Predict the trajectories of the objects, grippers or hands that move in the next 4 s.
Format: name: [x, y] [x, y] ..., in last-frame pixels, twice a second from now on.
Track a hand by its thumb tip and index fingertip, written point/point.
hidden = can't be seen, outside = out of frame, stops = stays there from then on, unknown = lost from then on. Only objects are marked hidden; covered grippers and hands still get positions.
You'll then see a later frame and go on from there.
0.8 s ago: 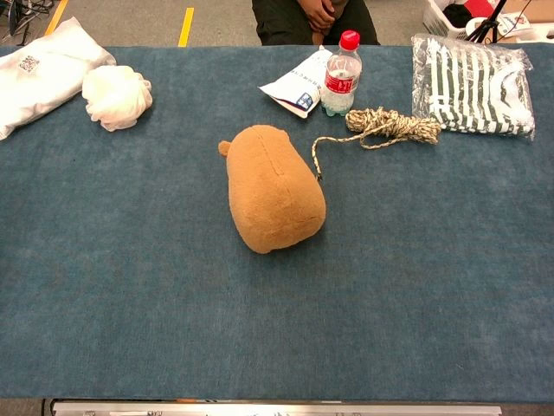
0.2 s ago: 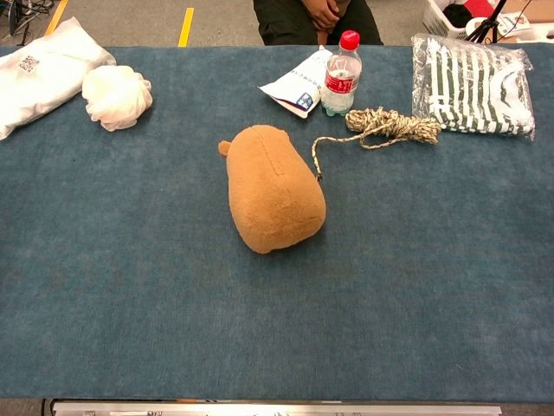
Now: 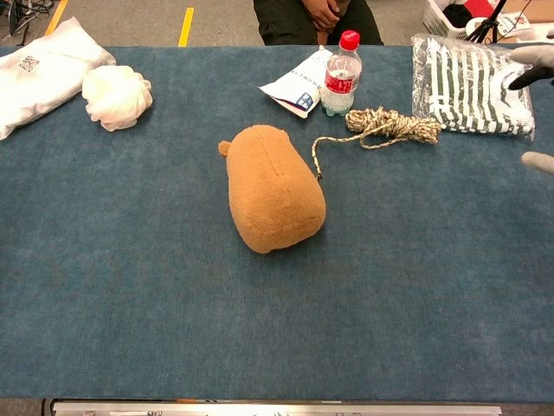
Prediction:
robot hand: [523, 158]/[511, 55] [392, 219]/[349, 143] [320, 281]/[266, 220] [308, 302]/[253, 245] [308, 285]/[259, 230] [314, 285]/[264, 230] [331, 290]/[276, 232] [426, 217]/[380, 148] outside

